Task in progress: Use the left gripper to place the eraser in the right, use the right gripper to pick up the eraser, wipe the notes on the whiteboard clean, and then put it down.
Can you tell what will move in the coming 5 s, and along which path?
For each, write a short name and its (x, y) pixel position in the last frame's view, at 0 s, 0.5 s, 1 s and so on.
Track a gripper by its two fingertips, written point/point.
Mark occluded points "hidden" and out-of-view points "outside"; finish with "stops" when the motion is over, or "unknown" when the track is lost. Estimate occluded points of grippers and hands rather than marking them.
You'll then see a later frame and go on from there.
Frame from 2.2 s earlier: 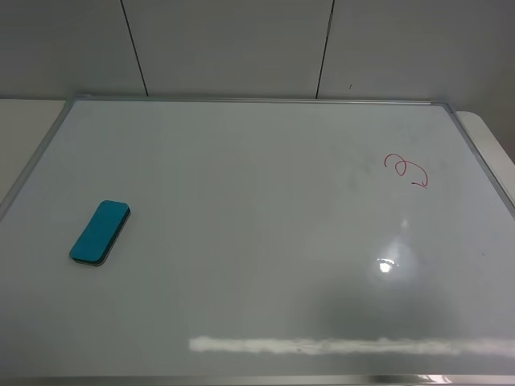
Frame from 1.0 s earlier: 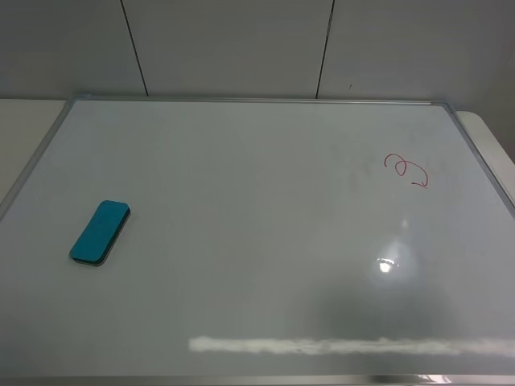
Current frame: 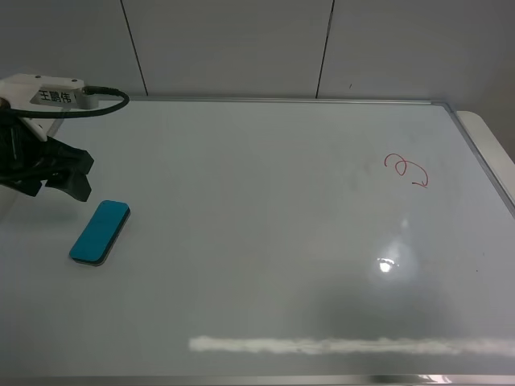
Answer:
teal whiteboard eraser: (100, 233) (101, 233) (134, 224) (167, 214) (218, 212) (329, 229) (378, 236) (412, 241) (419, 242) stops
left gripper: (85, 200)/(89, 191) (82, 216)/(88, 208) (121, 213)/(127, 206) (160, 210)/(165, 204) (217, 212)/(221, 206) (329, 229)/(333, 223) (388, 215)/(393, 210) (435, 193)/(440, 188) (375, 163)/(381, 157) outside outside

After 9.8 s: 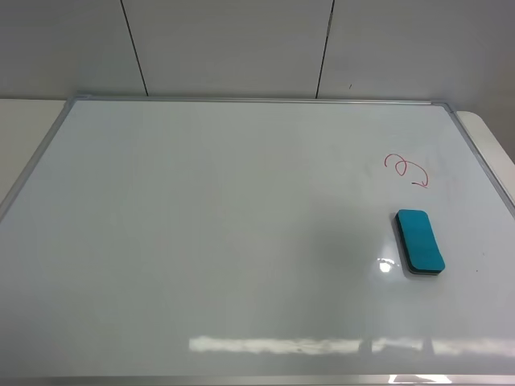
teal whiteboard eraser: (419, 242) (419, 242) (419, 242) (419, 242) (419, 242) (420, 242) (422, 243) (421, 205) (395, 168) (398, 163) (420, 171)
right gripper: outside (405, 215)/(480, 229) (418, 228)/(499, 236) (391, 232)/(461, 239) (389, 236)/(457, 244) (393, 241)/(453, 246) (406, 243)/(442, 246) (407, 207)/(439, 209) (381, 168)/(410, 170) (385, 163)/(412, 165) (407, 172)/(435, 173)

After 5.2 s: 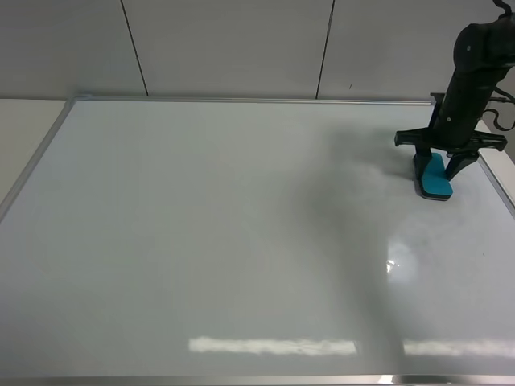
teal whiteboard eraser: (432, 176) (439, 180) (453, 186) (467, 192) (417, 184) (391, 175) (413, 164) (424, 147) (427, 157) (427, 230) (411, 242)
right gripper: (418, 177)/(447, 179) (423, 181)/(453, 182) (437, 187)/(468, 189) (451, 193)/(483, 195) (402, 186)/(431, 187) (377, 177)/(405, 178) (399, 164)/(427, 170) (409, 149)/(440, 153) (411, 161)/(445, 161) (408, 232)/(445, 234) (393, 244)/(430, 244)

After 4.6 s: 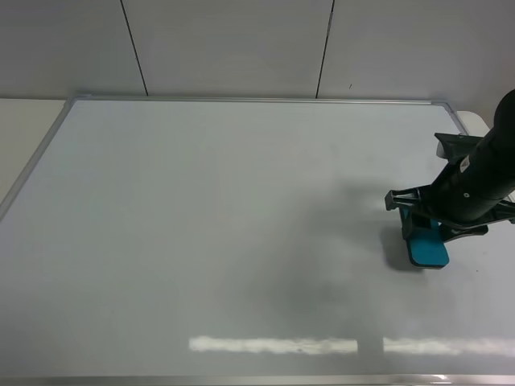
teal whiteboard eraser: (423, 235) (408, 243) (407, 254) stops
right gripper: (405, 236)/(442, 239) (389, 246)/(427, 246) (369, 254)/(431, 256) (422, 210)/(467, 216) (488, 155)/(508, 165) outside outside outside outside outside outside

